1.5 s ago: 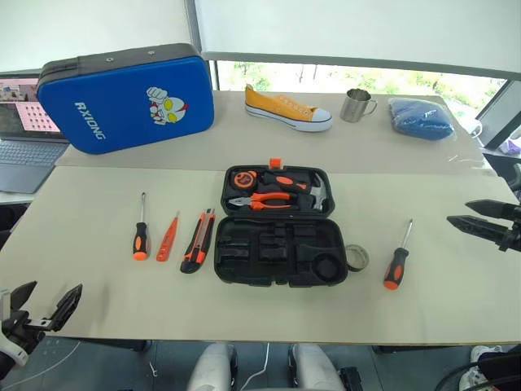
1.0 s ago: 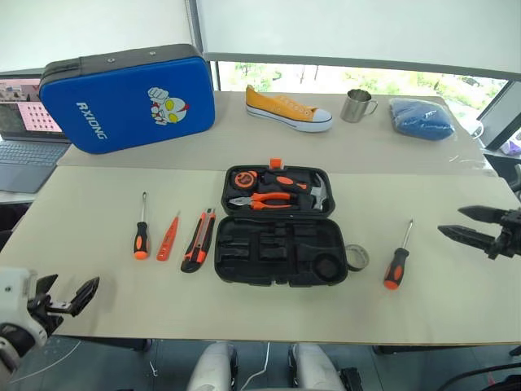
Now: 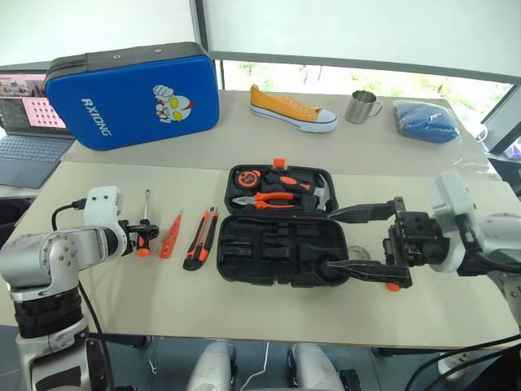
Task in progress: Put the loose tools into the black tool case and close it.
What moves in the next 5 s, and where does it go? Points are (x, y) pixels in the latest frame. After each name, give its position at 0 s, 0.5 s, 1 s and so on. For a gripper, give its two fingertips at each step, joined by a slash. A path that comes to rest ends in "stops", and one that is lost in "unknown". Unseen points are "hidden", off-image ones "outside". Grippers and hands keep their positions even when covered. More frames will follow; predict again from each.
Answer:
black and orange flathead screwdriver: (144, 229) (175, 207) (207, 185) (273, 220) (275, 226) (274, 225) (274, 226) (274, 227) (273, 226) (273, 225) (269, 225)
left gripper: (140, 230)/(159, 231) (175, 211)/(190, 207) (210, 192)/(221, 182) (266, 225)/(277, 221) (266, 227)/(276, 226) (259, 207)/(262, 222) (272, 217)/(270, 221) (271, 225)/(267, 229) (261, 185)/(259, 193) (251, 165)/(253, 193) (257, 180)/(258, 226)
right gripper: (327, 216)/(327, 264) (339, 215)/(333, 258) (350, 214)/(339, 253) (387, 219)/(367, 253) (388, 219)/(366, 253) (389, 215)/(366, 248) (387, 215)/(363, 247) (386, 214)/(363, 246) (418, 234)/(389, 256) (453, 263)/(415, 270) (424, 268)/(388, 269)

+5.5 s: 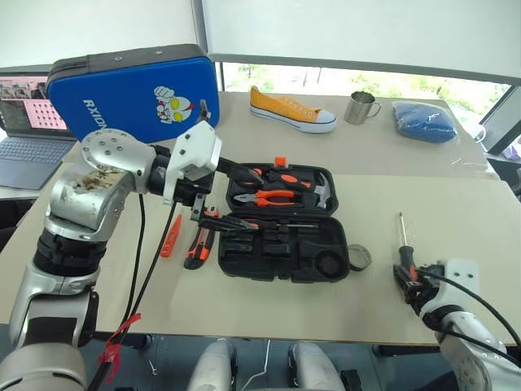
black and orange Phillips screwdriver: (406, 255) (449, 213) (312, 214) (296, 230) (303, 233) (299, 234) (300, 236) (297, 236) stops
left gripper: (265, 182)/(260, 227) (258, 180)/(254, 226) (215, 213)/(211, 261) (213, 223)/(213, 273) (219, 219)/(219, 267) (221, 213)/(222, 261) (221, 214)/(223, 261) (219, 215)/(219, 262) (179, 230)/(189, 270) (130, 248)/(153, 280) (85, 285)/(117, 307)
right gripper: (415, 268)/(396, 266) (457, 226)/(440, 226) (324, 212)/(319, 226) (310, 222)/(310, 237) (314, 226)/(314, 240) (310, 226)/(311, 243) (300, 212)/(291, 231) (290, 230)/(290, 235) (291, 225)/(292, 238) (294, 218)/(296, 241) (294, 212)/(297, 254)

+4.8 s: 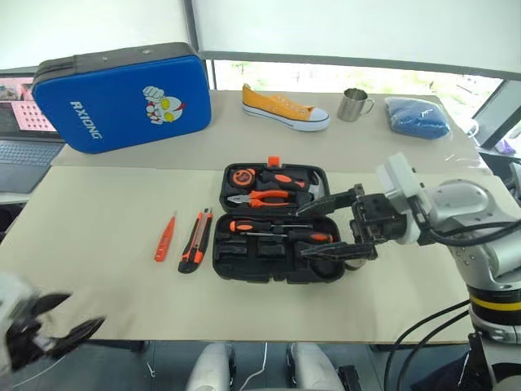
orange voltage tester pen: (165, 239) (165, 238) (165, 237) (164, 237) (161, 228) (195, 217) (250, 221) (254, 239) stops
left gripper: (72, 294)/(106, 318) (105, 271)/(133, 291) (139, 249)/(161, 264) (163, 232)/(178, 242) (157, 232)/(167, 233) (184, 225)/(191, 222) (235, 227)/(241, 223) (244, 243)/(250, 237) (247, 236)/(247, 246) (255, 216)/(253, 233) (261, 222)/(260, 230)
right gripper: (296, 213)/(300, 253) (291, 212)/(293, 255) (287, 212)/(286, 258) (282, 211)/(279, 262) (289, 218)/(285, 269) (300, 229)/(295, 279) (313, 240)/(306, 288) (316, 239)/(305, 288) (315, 236)/(302, 282) (315, 233)/(301, 277) (318, 230)/(304, 272)

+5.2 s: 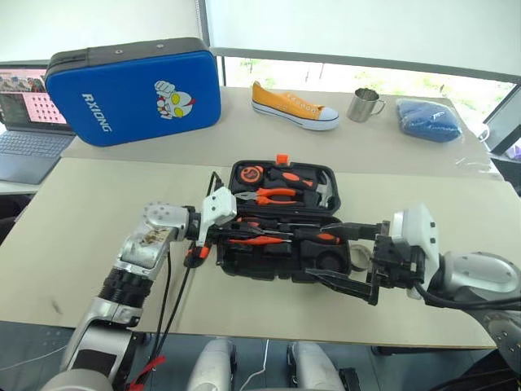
orange and black utility knife: (202, 236) (202, 236) (200, 239) (195, 242) (196, 241) (196, 240) (195, 240) (199, 239) (199, 235) (220, 243) (247, 253)
left gripper: (262, 231)/(260, 235) (265, 236)/(263, 240) (265, 238)/(263, 242) (257, 234)/(255, 239) (202, 214)/(206, 235) (167, 223)/(181, 245) (169, 239)/(189, 244) (195, 231)/(216, 242) (200, 239)/(210, 237) (221, 243)/(227, 248) (247, 247)/(248, 261)
right gripper: (320, 229)/(305, 270) (320, 229)/(305, 270) (320, 231)/(305, 272) (321, 231)/(306, 271) (323, 224)/(309, 265) (312, 225)/(303, 266) (302, 236)/(296, 276) (298, 228)/(287, 271) (298, 224)/(285, 266) (308, 236)/(296, 281) (321, 250)/(311, 298)

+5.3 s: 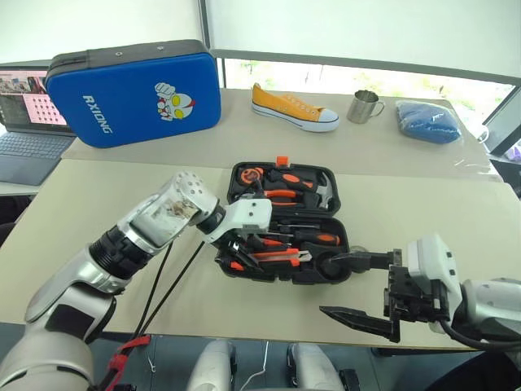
left gripper: (262, 250)/(260, 270) (264, 246)/(261, 272) (261, 241)/(258, 264) (252, 248)/(248, 255) (248, 255)/(244, 260) (259, 254)/(255, 259) (273, 254)/(269, 259) (275, 259)/(272, 264) (278, 260)/(275, 265) (282, 237)/(275, 254) (205, 214)/(212, 245)
right gripper: (328, 259)/(319, 308) (325, 257)/(314, 305) (321, 252)/(309, 299) (320, 249)/(307, 295) (320, 249)/(308, 294) (321, 251)/(309, 296) (323, 255)/(309, 299) (324, 256)/(310, 301) (324, 255)/(311, 298) (331, 252)/(317, 292) (410, 258)/(391, 291)

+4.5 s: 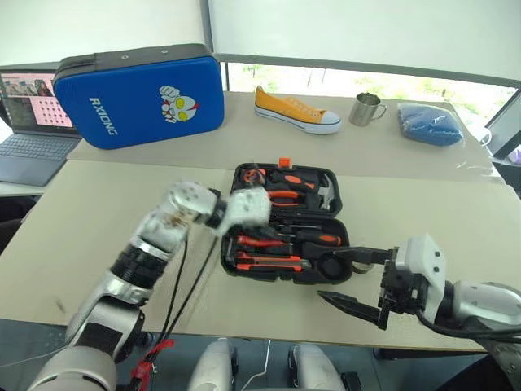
orange voltage tester pen: (258, 241) (258, 241) (256, 242) (254, 242) (253, 242) (254, 242) (254, 242) (253, 242) (253, 242) (253, 242) (249, 247)
orange and black utility knife: (268, 261) (268, 261) (266, 262) (265, 262) (265, 262) (266, 262) (265, 262) (265, 262) (265, 262) (264, 262) (260, 268)
roll of black tape: (361, 260) (361, 260) (359, 259) (366, 258) (369, 256) (344, 256) (333, 260) (334, 263) (329, 265) (328, 264) (325, 271)
left gripper: (282, 237)/(275, 254) (205, 214)/(212, 245) (190, 212)/(197, 255) (208, 215)/(211, 263) (216, 212)/(219, 263) (220, 213)/(224, 263) (223, 212)/(227, 263) (219, 211)/(224, 260) (204, 214)/(211, 250) (195, 226)/(199, 234) (213, 237)/(212, 243)
right gripper: (331, 252)/(317, 292) (410, 258)/(391, 291) (402, 253)/(391, 286) (371, 255)/(367, 282) (367, 260)/(363, 273) (342, 263)/(337, 272) (332, 265)/(327, 276) (335, 250)/(334, 274) (339, 227)/(342, 261) (353, 222)/(349, 230) (339, 230)/(339, 234)

